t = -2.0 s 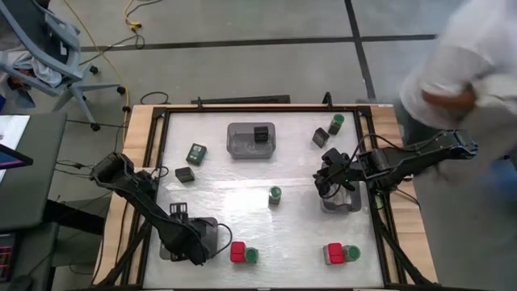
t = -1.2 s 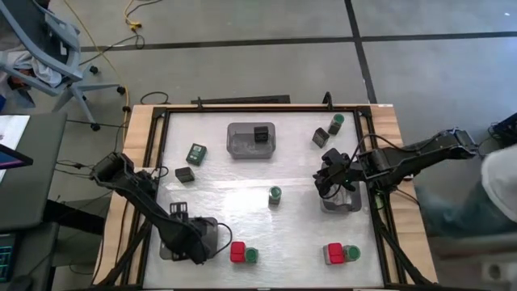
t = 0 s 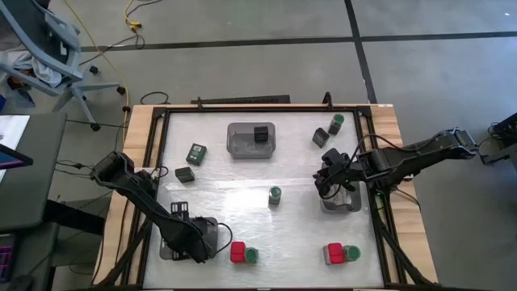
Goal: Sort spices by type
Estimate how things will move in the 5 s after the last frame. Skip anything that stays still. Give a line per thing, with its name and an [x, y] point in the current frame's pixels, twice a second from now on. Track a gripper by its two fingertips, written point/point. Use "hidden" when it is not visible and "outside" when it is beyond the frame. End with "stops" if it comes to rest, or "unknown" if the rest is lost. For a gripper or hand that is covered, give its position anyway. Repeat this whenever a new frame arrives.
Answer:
robot's left gripper: [179, 223]/[179, 236] [178, 222]/[179, 235] [178, 220]/[179, 233] [175, 218]/[176, 235] [176, 221]/[177, 238] [207, 208]/[204, 225] [244, 176]/[243, 192] [235, 164]/[238, 179] [224, 160]/[228, 174] stops
robot's right gripper: [313, 177]/[317, 172] [313, 177]/[317, 172] [313, 177]/[317, 172] [313, 176]/[317, 173] [313, 176]/[317, 173] [313, 176]/[317, 173] [311, 177]/[318, 170] [308, 174]/[320, 163] [308, 168]/[321, 159] [308, 162]/[322, 156] [308, 162]/[322, 156]

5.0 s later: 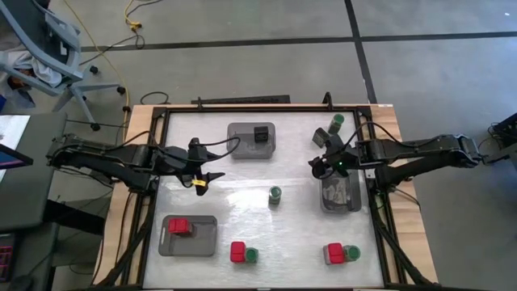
robot's right gripper: [308, 162]/[322, 156] [308, 162]/[322, 156] [308, 162]/[322, 156] [308, 162]/[322, 156] [308, 162]/[322, 156] [308, 163]/[322, 155] [301, 162]/[313, 153] [289, 179]/[300, 164] [275, 198]/[281, 179] [270, 203]/[274, 184] [272, 202]/[274, 191]

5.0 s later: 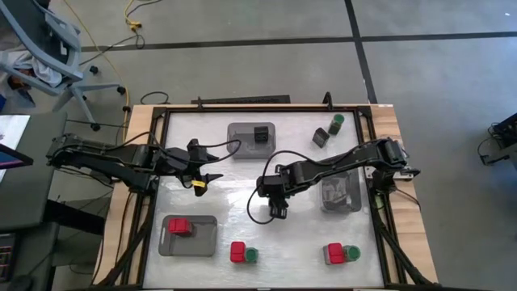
robot's right gripper: [272, 202]/[274, 191] [281, 195]/[282, 183] [329, 180]/[330, 168] [346, 177]/[346, 166] stops

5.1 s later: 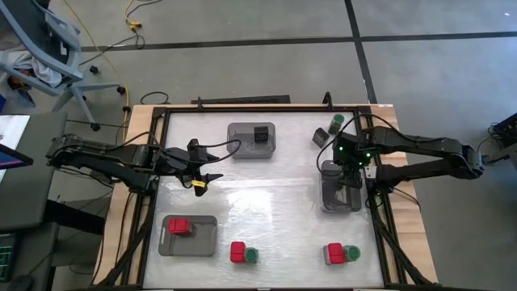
robot's right gripper: [344, 179]/[344, 168] [343, 180]/[344, 168] [343, 179]/[345, 166] [342, 177]/[344, 163] [343, 175]/[348, 164] [342, 187]/[347, 176] [343, 193]/[349, 182] [345, 191]/[351, 179] [347, 189]/[354, 177] [345, 194]/[350, 182] [348, 190]/[354, 178]

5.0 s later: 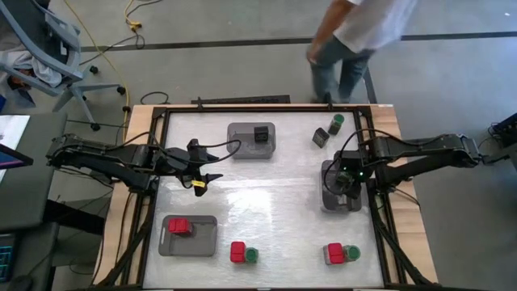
robot's left gripper: [220, 159]/[223, 174] [219, 159]/[223, 173] [219, 159]/[223, 173] [219, 159]/[223, 173] [219, 159]/[223, 173] [219, 159]/[223, 173] [219, 159]/[223, 173] [219, 159]/[223, 173] [220, 158]/[224, 173] [217, 149]/[225, 160] [211, 122]/[218, 134]
robot's right gripper: [348, 190]/[354, 178] [342, 194]/[348, 182] [342, 195]/[348, 184] [345, 195]/[351, 184] [336, 198]/[341, 186] [342, 195]/[349, 183] [345, 191]/[351, 179] [345, 191]/[352, 179] [334, 189]/[339, 177] [318, 167]/[326, 157] [317, 158]/[326, 151]

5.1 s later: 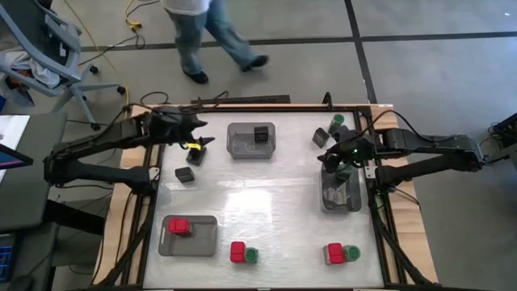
robot's left gripper: [208, 124]/[214, 137] [184, 135]/[190, 149] [186, 135]/[192, 149] [194, 139]/[198, 153] [190, 154]/[195, 167] [182, 165]/[185, 179] [184, 165]/[186, 179] [187, 167]/[188, 176] [188, 169]/[189, 176] stops
robot's right gripper: [317, 158]/[326, 151] [319, 160]/[328, 152] [319, 164]/[328, 155] [319, 167]/[327, 157] stops

